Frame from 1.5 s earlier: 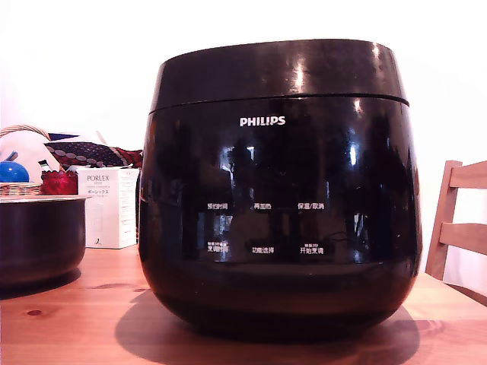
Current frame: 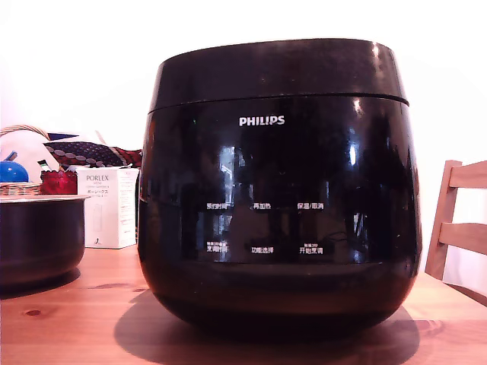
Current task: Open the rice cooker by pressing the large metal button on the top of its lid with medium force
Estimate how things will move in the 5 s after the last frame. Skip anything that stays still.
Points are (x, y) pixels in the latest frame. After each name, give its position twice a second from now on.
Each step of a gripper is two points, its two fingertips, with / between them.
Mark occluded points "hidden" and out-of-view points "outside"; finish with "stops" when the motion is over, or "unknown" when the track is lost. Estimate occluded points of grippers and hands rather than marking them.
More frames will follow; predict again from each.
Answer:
black rice cooker lid: (280, 71) (280, 71) (280, 71) (280, 71) (280, 71) (280, 71) (280, 71) (280, 71) (280, 72) (280, 70) (279, 56)
robot gripper: outside outside outside outside (252, 28)/(252, 21) (262, 40)/(263, 33) (269, 48)/(270, 40) (276, 55)/(278, 47) (278, 56)/(280, 49) (278, 51)/(281, 43) (255, 21)/(258, 16)

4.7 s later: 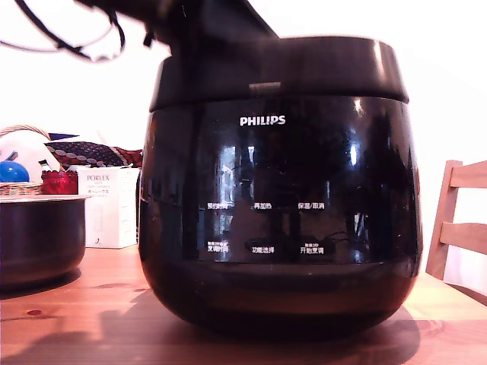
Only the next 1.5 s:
black rice cooker lid: (280, 68) (279, 48) (279, 32) (285, 40)
robot gripper: (278, 47)/(280, 40) (240, 4)/(243, 0) outside outside

